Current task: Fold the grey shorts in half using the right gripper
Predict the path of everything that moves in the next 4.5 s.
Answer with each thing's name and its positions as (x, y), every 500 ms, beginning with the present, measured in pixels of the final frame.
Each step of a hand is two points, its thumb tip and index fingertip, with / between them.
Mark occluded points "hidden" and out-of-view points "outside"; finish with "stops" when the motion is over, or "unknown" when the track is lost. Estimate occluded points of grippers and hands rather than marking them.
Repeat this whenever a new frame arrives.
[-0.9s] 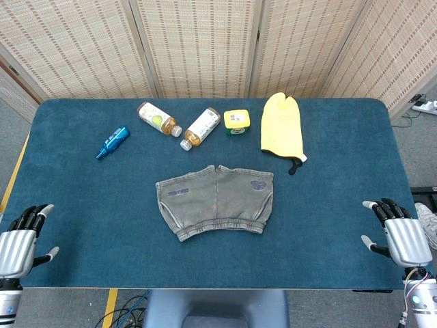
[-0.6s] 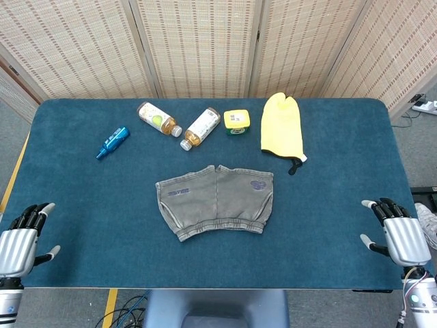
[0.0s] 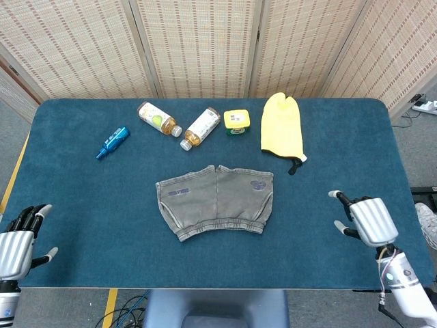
grey shorts: (216, 200) (216, 200) (216, 200) (215, 200) (229, 200) (243, 200) (240, 200) (230, 202) stops
left robot hand: (56, 249)/(51, 206) (51, 249)/(44, 206) (49, 251)/(42, 208) (49, 251)/(42, 208) (50, 252)/(43, 208) (49, 252)/(42, 208) (46, 253)/(38, 210) (43, 255)/(34, 212) (47, 253)/(38, 210) (61, 248)/(57, 205)
right robot hand: (335, 222)/(330, 194) (296, 213)/(287, 195) (280, 208)/(268, 189) (269, 206)/(257, 193) (281, 203)/(271, 192) (286, 196)/(277, 185) (258, 197)/(248, 187) (221, 210)/(211, 202) (229, 201)/(209, 182) (294, 197)/(279, 164)

